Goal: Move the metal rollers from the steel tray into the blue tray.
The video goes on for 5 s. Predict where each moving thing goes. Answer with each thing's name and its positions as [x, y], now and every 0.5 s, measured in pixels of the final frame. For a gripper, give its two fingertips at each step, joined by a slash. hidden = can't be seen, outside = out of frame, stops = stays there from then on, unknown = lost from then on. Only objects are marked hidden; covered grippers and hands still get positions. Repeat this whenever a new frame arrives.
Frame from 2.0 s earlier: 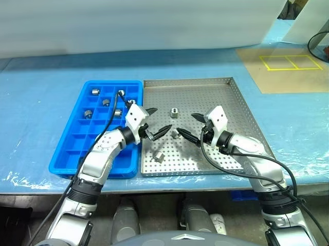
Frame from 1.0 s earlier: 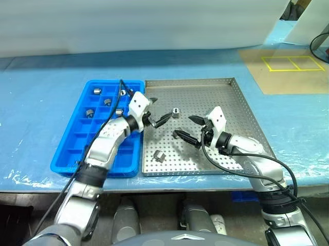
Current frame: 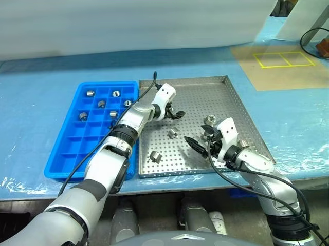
metal roller: [170, 112] [171, 112] [161, 102] [149, 98] hidden hidden hidden hidden hidden hidden hidden
metal roller: [156, 157] [155, 157] [155, 157] [160, 157] [168, 156] [169, 156] [167, 156] [165, 156] [161, 156] [160, 156] [159, 146]
metal roller: [173, 133] [172, 133] [173, 133] [174, 133] hidden hidden hidden [185, 134] [180, 133] stops
metal roller: [210, 120] [209, 120] hidden hidden [231, 127] [229, 126] [227, 125] [225, 125] hidden hidden hidden
metal roller: [243, 145] [242, 144] hidden hidden [263, 158] hidden hidden hidden hidden hidden hidden
left gripper: [171, 103]/[186, 113] [169, 109]/[176, 115] [159, 100]/[168, 104] [133, 101]/[143, 104] [98, 115]/[108, 116] [100, 114]/[112, 116] [120, 105]/[136, 110] [139, 96]/[159, 105] [161, 122]/[169, 141] [166, 140]/[166, 162] [163, 136]/[165, 153]
right gripper: [200, 126]/[184, 136] [203, 125]/[185, 136] [193, 121]/[178, 134] [179, 120]/[167, 135] [164, 121]/[155, 138] [163, 122]/[155, 139] [169, 123]/[160, 140] [174, 124]/[165, 141] [185, 128]/[175, 146] stops

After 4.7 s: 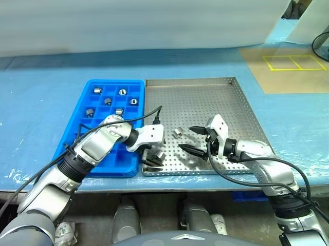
metal roller: hidden hidden [79, 141] [85, 137] hidden hidden hidden hidden [81, 139] [76, 143] [75, 143]
metal roller: [160, 156] [159, 139] [158, 121] [120, 123] [105, 126] [105, 122] hidden hidden [99, 127] stops
metal roller: [178, 133] [178, 133] [178, 133] [181, 135] [184, 137] [185, 137] [185, 137] [184, 137] [178, 136] [174, 135] [174, 133]
metal roller: hidden hidden [217, 121] [223, 124] [231, 127] [232, 127] [231, 127] [228, 126] [219, 122] [213, 120] [212, 120]
metal roller: hidden hidden hidden hidden [264, 158] [263, 158] [262, 157] [262, 157] [246, 146] stops
left gripper: [166, 144]/[164, 166] [162, 130]/[165, 145] [158, 116]/[166, 124] [116, 119]/[125, 120] [100, 123]/[110, 122] [100, 118]/[110, 118] [110, 106]/[124, 108] [131, 94]/[148, 100] [171, 108]/[181, 121] [176, 125]/[182, 138] [173, 129]/[178, 138]
right gripper: [188, 128]/[178, 145] [185, 127]/[175, 144] [182, 127]/[172, 144] [171, 129]/[164, 146] [166, 129]/[160, 147] [166, 130]/[160, 148] [168, 129]/[162, 147] [174, 127]/[167, 144] [193, 129]/[182, 145] [200, 133]/[188, 148] [199, 134]/[186, 149]

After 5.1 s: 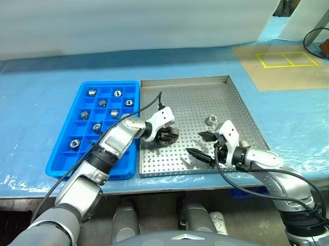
metal roller: [75, 143] [78, 141] hidden [95, 131] [93, 132] [87, 135] [84, 137] [81, 139] [81, 139] [84, 137] [87, 135]
metal roller: [97, 128] [100, 126] [110, 122] [114, 120] [114, 120] [108, 121] [106, 122] [103, 125] [103, 125] [106, 123] [109, 122]
metal roller: [174, 133] [149, 127] [111, 131] [103, 142] hidden hidden hidden hidden hidden hidden hidden
metal roller: [209, 136] hidden hidden hidden hidden hidden [225, 139] [223, 140] [221, 130] [186, 122] [151, 113]
metal roller: [212, 120] [216, 120] [228, 126] [232, 127] hidden hidden [222, 123] [217, 122] [217, 122] [222, 123] [226, 125]
metal roller: [245, 145] hidden hidden [265, 160] hidden hidden hidden hidden hidden hidden [259, 155]
left gripper: [173, 128]/[178, 137] [146, 123]/[155, 130] [107, 129]/[118, 132] [98, 140]/[110, 142] [116, 127]/[131, 132] [147, 105]/[164, 115] [167, 113]/[178, 129] [170, 118]/[179, 136] [167, 120]/[176, 137] [146, 124]/[160, 137] [126, 129]/[145, 137]
right gripper: [198, 133]/[186, 149] [179, 126]/[171, 143] [167, 126]/[161, 144] [165, 128]/[161, 146] [180, 126]/[173, 142] [204, 122]/[192, 134] [220, 132]/[207, 141] [227, 136]/[218, 143] [224, 126]/[216, 133] [188, 118]/[181, 125] [152, 109]/[146, 117]

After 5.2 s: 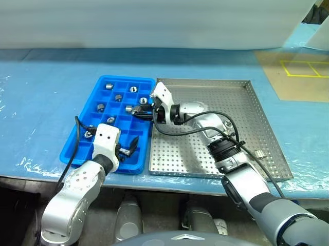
metal roller: [88, 134] [93, 132] [95, 131] [95, 131] hidden [81, 138] [83, 137] [80, 138] [82, 137] [86, 135] [90, 133]
metal roller: [111, 121] [115, 119] hidden hidden hidden hidden [104, 123] [102, 124] hidden hidden [114, 119]
metal roller: [137, 110] [128, 119] [125, 126] [125, 133] hidden hidden hidden hidden hidden hidden [121, 138]
metal roller: [227, 125] [231, 127] [233, 128] [233, 128] hidden [217, 121] [218, 122] [212, 120] [175, 108] [142, 99] [141, 109]
metal roller: [259, 155] [263, 158] [265, 160] [265, 159] hidden [248, 148] [250, 149] [247, 148] hidden [256, 153] [261, 156]
left gripper: [118, 131]/[138, 136] [99, 144]/[121, 148] [106, 132]/[127, 137] [116, 118]/[136, 124] [138, 105]/[155, 114] [161, 107]/[173, 120] [163, 113]/[175, 127] [160, 112]/[172, 126] [142, 115]/[157, 124] [123, 118]/[142, 125] [118, 124]/[137, 132]
right gripper: [138, 106]/[132, 114] [130, 115]/[124, 124] [137, 113]/[131, 124] [150, 109]/[141, 123] [182, 102]/[170, 115] [213, 97]/[199, 107] [220, 115]/[206, 121] [215, 116]/[206, 122] [178, 104]/[168, 111] [144, 95]/[135, 103] [143, 105]/[136, 114]

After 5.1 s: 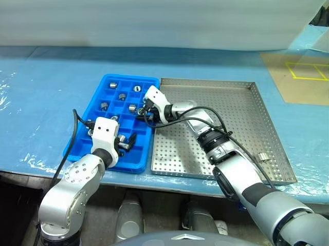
metal roller: [91, 132] hidden hidden [85, 136] [77, 141] [75, 143] [74, 144] [76, 143] [84, 137] [95, 131] [102, 128]
metal roller: [114, 119] [118, 118] [114, 119] [106, 122] [99, 126] [97, 128] [96, 128] [98, 127] hidden hidden [123, 117]
metal roller: [121, 138] [124, 137] hidden hidden hidden hidden hidden hidden hidden hidden [128, 136]
metal roller: [141, 112] [143, 118] hidden hidden hidden hidden hidden hidden [138, 124] [143, 123] [149, 121]
metal roller: [263, 157] [267, 160] hidden hidden [246, 145] [245, 145] [236, 134] [207, 117] [166, 114] [149, 127] [143, 141]
left gripper: [116, 126]/[136, 133] [119, 120]/[139, 128] [137, 114]/[154, 124] [161, 109]/[175, 119] [177, 115]/[188, 128] [184, 116]/[194, 131] [181, 114]/[191, 130] [166, 112]/[178, 126] [141, 118]/[157, 130] [128, 131]/[146, 141] [125, 140]/[144, 152]
right gripper: [143, 108]/[136, 117] [144, 114]/[138, 125] [166, 110]/[158, 123] [202, 106]/[188, 117] [237, 124]/[221, 133] [249, 136]/[236, 143] [239, 130]/[228, 136] [209, 113]/[200, 118] [168, 109]/[161, 117] [150, 121]/[144, 131] [144, 135]/[140, 147]

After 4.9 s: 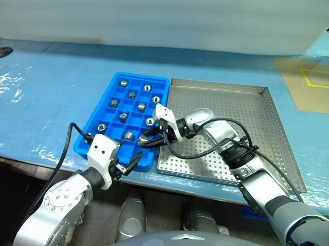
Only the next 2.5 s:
metal roller: [123, 117] [123, 117] [124, 117] [123, 116] [116, 117] [108, 121]
metal roller: [143, 140] [143, 146] [141, 152] [138, 152] [132, 153] [126, 155]
left gripper: [124, 141]/[142, 152] [129, 138]/[147, 152] [131, 141]/[148, 154] [134, 134]/[151, 146] [143, 117]/[158, 127] [153, 106]/[168, 116]
right gripper: [144, 134]/[139, 145] [142, 138]/[141, 151] [138, 142]/[139, 157] [148, 127]/[145, 147] [174, 113]/[165, 128] [193, 110]/[181, 122]

